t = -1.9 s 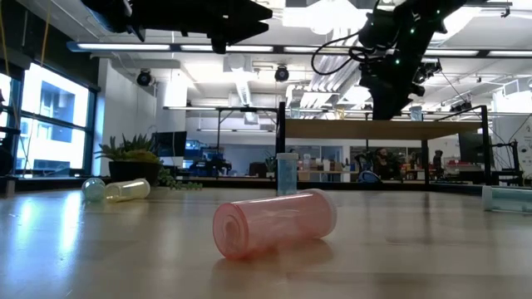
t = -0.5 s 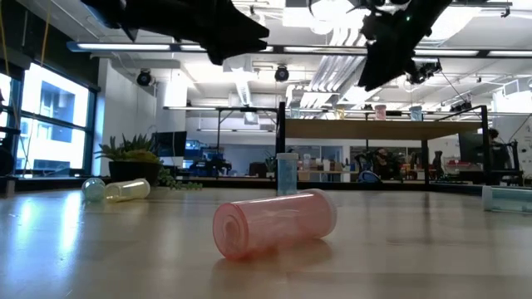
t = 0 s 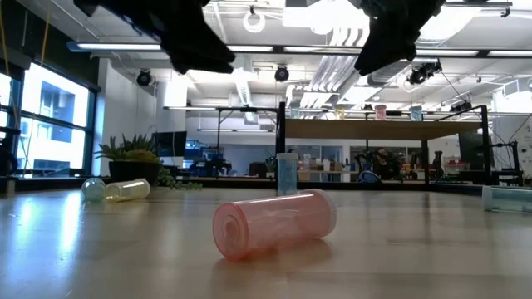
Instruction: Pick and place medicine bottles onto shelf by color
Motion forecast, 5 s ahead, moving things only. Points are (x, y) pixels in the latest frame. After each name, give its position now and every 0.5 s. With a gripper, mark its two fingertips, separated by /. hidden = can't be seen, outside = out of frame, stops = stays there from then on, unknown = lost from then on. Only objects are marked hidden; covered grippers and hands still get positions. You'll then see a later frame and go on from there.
green medicine bottle: (95, 190) (95, 190) (95, 190) (95, 190) (95, 190) (90, 190) (85, 190) (96, 182) (129, 160) (163, 136) (203, 104)
robot's left gripper: (233, 72)/(235, 62) (157, 119)/(166, 103) (98, 138)/(119, 124) (85, 154)/(111, 148) (78, 174)/(106, 171) (71, 191)/(99, 191) (62, 198)/(89, 201) (74, 197)/(84, 199) (103, 184)/(111, 187) (164, 141)/(170, 140) (240, 89)/(243, 84)
robot's right gripper: (356, 70)/(361, 75) (358, 69)/(361, 74) (359, 70)/(362, 74) (361, 72)/(362, 75) (361, 72)/(363, 75) (361, 72)/(363, 75) (361, 72)/(363, 75) (361, 72)/(363, 76) (359, 70)/(361, 74) (352, 87)/(355, 90) (340, 66)/(339, 72)

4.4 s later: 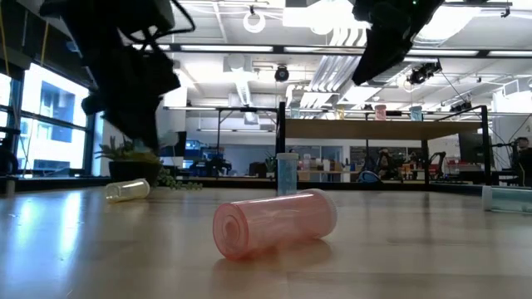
green medicine bottle: (155, 143) (195, 110) (235, 78) (274, 45) (275, 43) (276, 41) (276, 39) (276, 39) (275, 39) (275, 39) (279, 37)
robot's left gripper: (149, 149)/(155, 149) (226, 105)/(230, 101) (260, 67)/(263, 62) (276, 60)/(277, 54) (275, 60)/(277, 55) (276, 59)/(277, 55) (277, 52)/(279, 47) (278, 50)/(279, 46) (278, 50)/(279, 46) (277, 51)/(280, 45) (274, 56)/(280, 46)
robot's right gripper: (354, 83)/(356, 86) (344, 72)/(343, 78) (319, 41)/(319, 50) (303, 2)/(302, 16) outside/(282, 13) (274, 13)/(277, 28) (275, 16)/(277, 29) (276, 18)/(277, 27) (276, 19)/(277, 26) (276, 19)/(277, 26) (279, 14)/(280, 21)

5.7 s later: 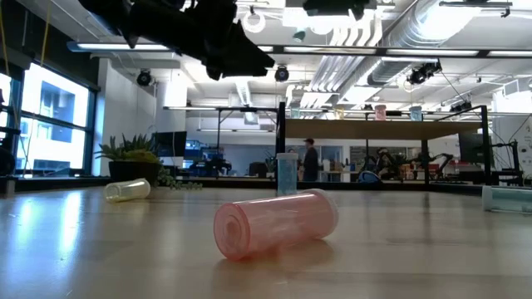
green medicine bottle: (303, 25) (313, 40) (306, 67) (298, 87) (296, 107) stops
robot's left gripper: (268, 72)/(274, 65) (260, 91)/(266, 85) (258, 94)/(264, 88) (257, 97)/(263, 90) (257, 97)/(263, 90) (257, 96)/(263, 90) (257, 96)/(263, 90) (253, 103)/(259, 97) (210, 144)/(219, 134) (164, 151)/(172, 137) (185, 142)/(190, 131)
robot's right gripper: (305, 10)/(308, 15) (312, 29)/(316, 33) (303, 58)/(306, 61) (293, 80)/(297, 82) (291, 100)/(295, 102) (291, 102)/(296, 104) (292, 103)/(298, 105) (295, 85)/(301, 88) (304, 80)/(308, 83) (316, 78)/(319, 81) (345, 67)/(346, 74)

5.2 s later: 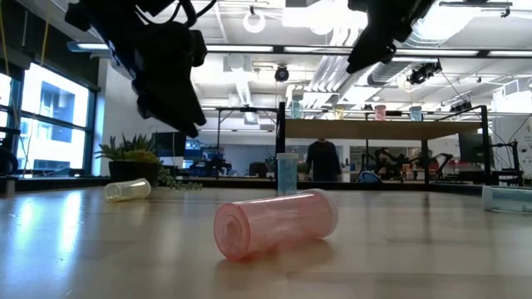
robot's left gripper: (197, 136)/(203, 126) (212, 126)/(217, 118) (214, 125)/(219, 117) (216, 123)/(221, 115) (218, 121)/(224, 113) stops
robot's right gripper: (351, 64)/(350, 73) (345, 79)/(341, 90) (331, 87)/(327, 98) (306, 113)/(303, 119) (287, 114)/(285, 121) (290, 135)/(288, 140) (288, 135)/(285, 138) (289, 134)/(286, 139) (287, 139)/(285, 142) (281, 155)/(279, 157) (281, 162)/(279, 163)

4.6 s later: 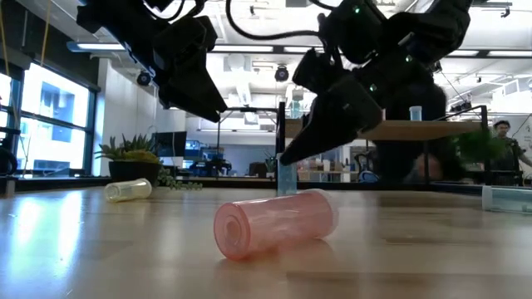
blue medicine bottle: (287, 176) (287, 176) (296, 155) (319, 104) (344, 63) (383, 67) (407, 76) (422, 88) (436, 100) (435, 104) (433, 107)
robot's right gripper: (281, 163)/(279, 164) (281, 162)/(279, 163) (280, 148)/(280, 149) (299, 76)/(300, 78) (343, 45)/(348, 45) (379, 50)/(385, 49) (409, 72)/(417, 72) (426, 85)/(435, 84) (429, 92)/(439, 91) (424, 101)/(433, 100) (424, 105)/(433, 104)

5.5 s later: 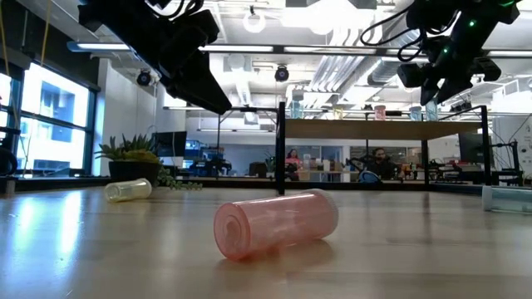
blue medicine bottle: (431, 110) (431, 110) (432, 111) (432, 111) (416, 116) stops
robot's right gripper: (423, 105)/(434, 104) (422, 105)/(435, 104) (423, 101)/(437, 100) (422, 96)/(435, 97) (409, 90)/(420, 93) (393, 68)/(401, 72) (409, 67)/(412, 68) (406, 90)/(405, 89) (410, 104)/(402, 100) (410, 114)/(401, 110) (412, 118)/(404, 114)

